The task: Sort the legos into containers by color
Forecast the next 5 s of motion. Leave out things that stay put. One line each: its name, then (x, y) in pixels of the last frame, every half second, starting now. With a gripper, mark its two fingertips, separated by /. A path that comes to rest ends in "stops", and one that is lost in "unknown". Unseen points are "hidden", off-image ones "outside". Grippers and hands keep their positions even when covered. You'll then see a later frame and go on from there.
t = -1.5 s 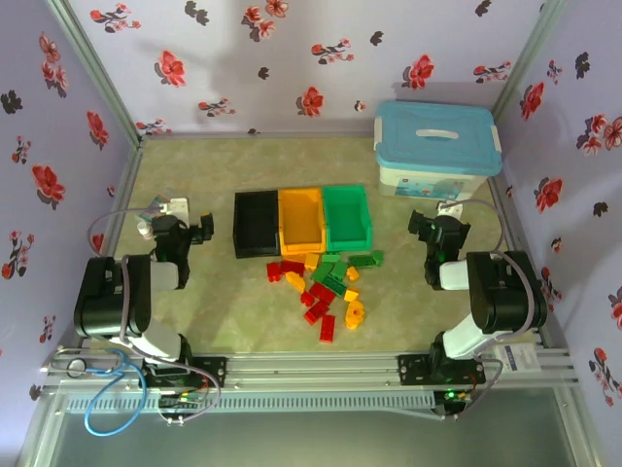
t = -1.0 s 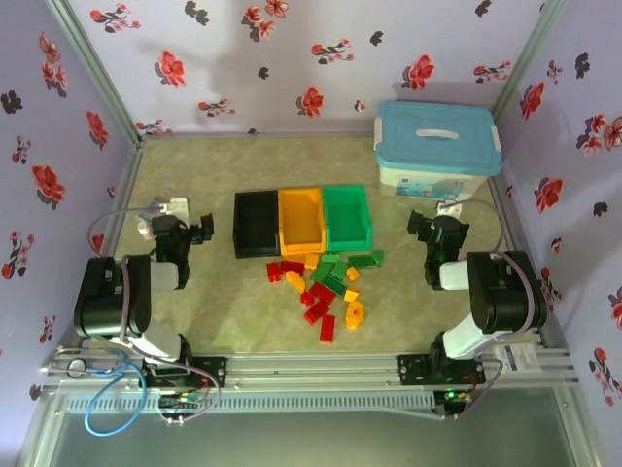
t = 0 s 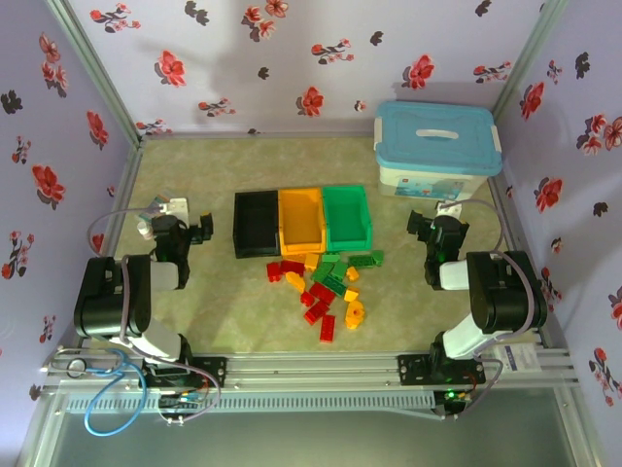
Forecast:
red square lego brick: (274, 271) (274, 271) (274, 271) (274, 271) (274, 271) hidden hidden hidden (260, 226) stops
robot's left gripper: (170, 216)/(204, 213) (146, 206)/(176, 187) (232, 242)/(262, 237) (254, 265)/(280, 262) (262, 268)/(282, 265) (267, 271)/(280, 270) (266, 266)/(276, 265) (251, 231)/(261, 229) (248, 216)/(261, 214) (248, 213)/(273, 210) (261, 250)/(286, 250)
robot's right gripper: (421, 212)/(453, 220) (439, 186)/(472, 201) (384, 217)/(413, 225) (369, 233)/(398, 240) (366, 237)/(393, 243) (366, 238)/(392, 244) (365, 238)/(390, 244) (357, 242)/(383, 247) (354, 244)/(380, 248) (352, 247)/(378, 250) (348, 250)/(375, 253)

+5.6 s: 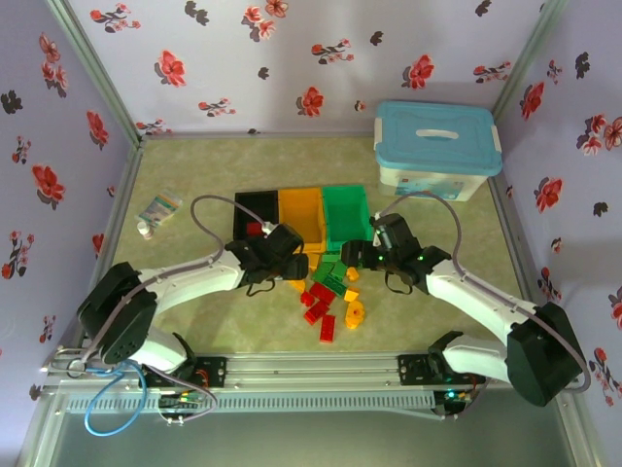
robot's left gripper: (276, 265)/(301, 265) (279, 268)/(305, 270) (281, 266)/(306, 269) (281, 266)/(305, 269) (282, 266)/(303, 269) (282, 263)/(303, 267) (269, 246)/(291, 248) (244, 235)/(265, 232) (241, 229)/(268, 226) (269, 261)/(296, 266) (279, 279)/(305, 284)

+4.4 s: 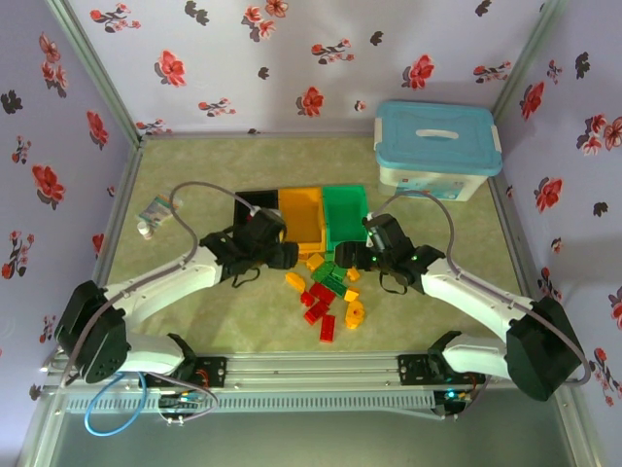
robot's left gripper: (264, 248)/(291, 251) (279, 278)/(304, 284) (283, 277)/(308, 283) (283, 275)/(303, 279) (285, 275)/(300, 278) (288, 276)/(296, 278) (286, 275)/(293, 276) (295, 246)/(302, 247) (300, 216)/(306, 217) (289, 210)/(313, 213) (284, 240)/(302, 242)

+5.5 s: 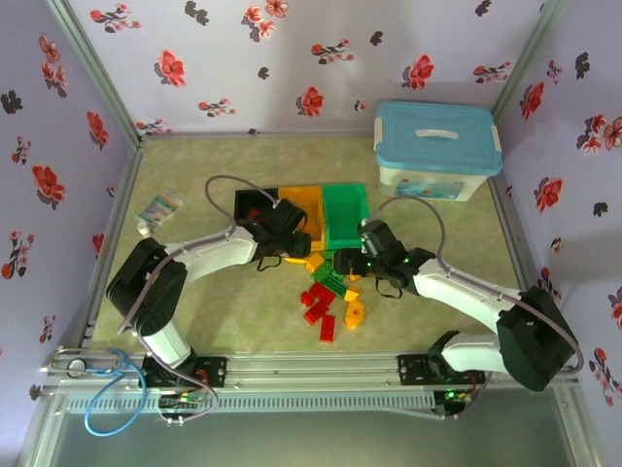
yellow long lego brick: (296, 258) hidden hidden hidden hidden hidden hidden hidden hidden (300, 221) (300, 221)
robot's left gripper: (288, 243)/(304, 245) (287, 240)/(307, 240) (283, 254)/(305, 256) (284, 255)/(303, 255) (289, 256)/(300, 256) (287, 258)/(293, 258) (288, 244)/(293, 244) (289, 219)/(300, 219) (284, 222)/(305, 224) (288, 273)/(307, 280) (292, 288)/(311, 296)

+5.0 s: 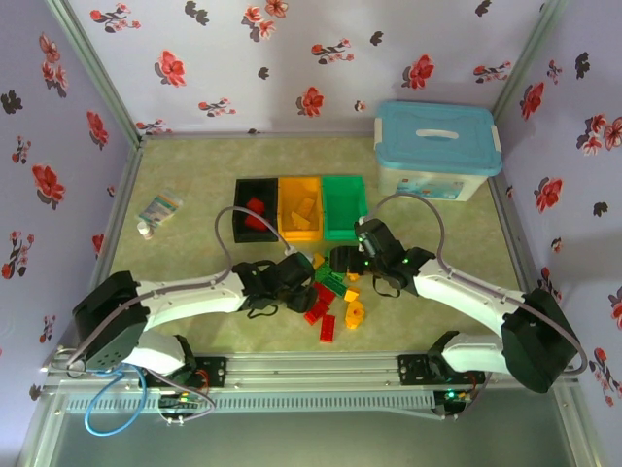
robot's left gripper: (292, 288)/(311, 296) (296, 288)/(315, 297) (297, 290)/(314, 298) (299, 292)/(313, 298) (287, 273)/(297, 276) (245, 218)/(256, 216) (247, 194)/(270, 191) (282, 242)/(304, 249) (302, 302)/(320, 315) (302, 308)/(318, 320) (306, 308)/(318, 317)
robot's right gripper: (336, 257)/(361, 257) (336, 257)/(361, 257) (336, 258)/(362, 258) (336, 258)/(362, 258) (336, 259)/(362, 259) (336, 259)/(361, 259) (336, 258)/(361, 258) (347, 255)/(374, 257) (363, 247)/(391, 254) stops

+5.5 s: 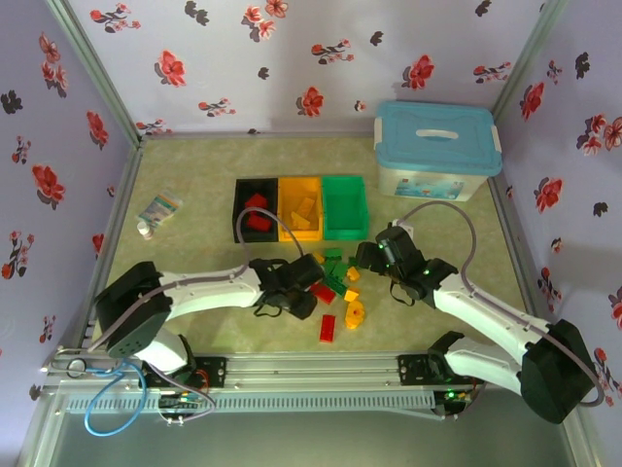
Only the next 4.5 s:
red stepped lego brick: hidden (264, 249) (251, 216) hidden (266, 206) stops
red rectangular lego brick: (328, 328) (328, 328) (328, 328) (328, 328) (328, 328) (328, 328) (328, 328) (325, 328) (302, 294) (256, 233)
robot's left gripper: (299, 299)/(309, 305) (262, 256)/(272, 257) (244, 223)/(253, 221) (252, 200)/(272, 197) (277, 235)/(300, 241) (310, 302)/(332, 313) (322, 314)/(342, 324) (324, 319)/(336, 326) (302, 287)/(312, 290) (252, 228)/(262, 226)

